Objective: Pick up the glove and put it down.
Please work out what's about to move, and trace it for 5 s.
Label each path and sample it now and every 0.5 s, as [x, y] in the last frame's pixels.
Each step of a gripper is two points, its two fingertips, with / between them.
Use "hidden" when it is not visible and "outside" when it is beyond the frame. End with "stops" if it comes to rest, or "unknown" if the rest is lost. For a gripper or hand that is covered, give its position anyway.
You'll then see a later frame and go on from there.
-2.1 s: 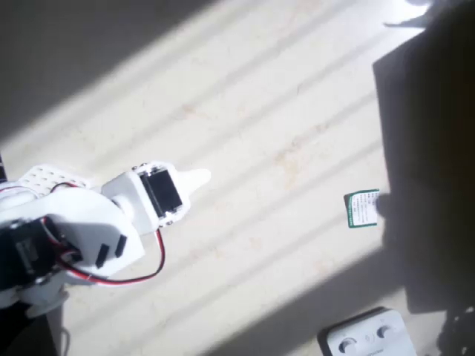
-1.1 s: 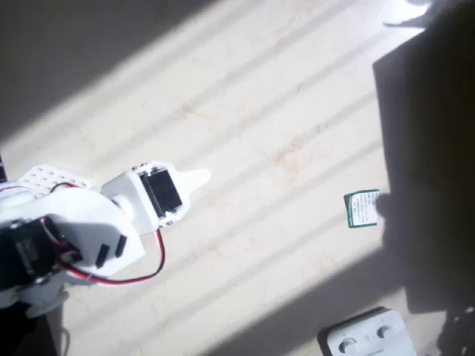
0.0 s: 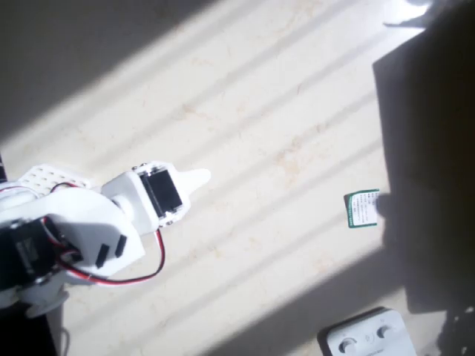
gripper: [203, 177]/[203, 176] [214, 176]/[214, 176] [287, 128]/[288, 128] outside outside outside outside outside outside outside outside

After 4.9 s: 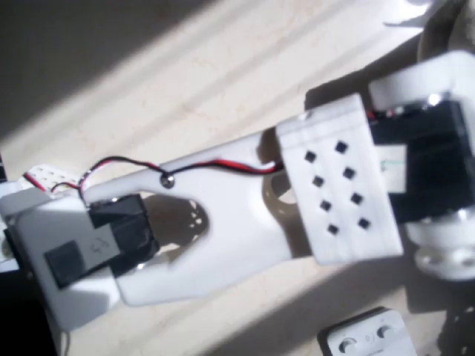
off-white work glove: [466, 59] [457, 221] [411, 239] [398, 235] stops
gripper: outside [451, 260]/[455, 260] [399, 270]/[402, 270] [369, 254]/[372, 254] [360, 254]/[375, 254] [382, 267]/[430, 268] [401, 148]/[456, 126] [371, 116]/[413, 92] [358, 117]/[376, 109] [363, 116]/[364, 116] [384, 111]/[384, 110]

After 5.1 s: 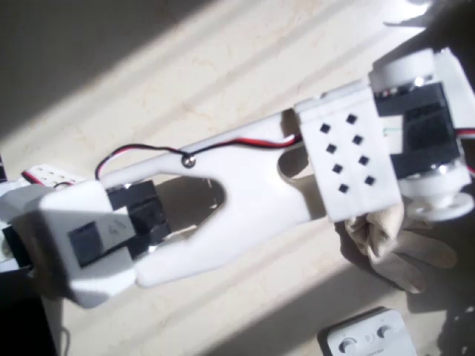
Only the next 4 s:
gripper: [401, 106]/[402, 106] [418, 117]/[418, 117] [274, 160]/[275, 160] [230, 171]/[230, 171] [230, 170]/[231, 170] [224, 171]/[224, 171] [192, 179]/[192, 179] stops

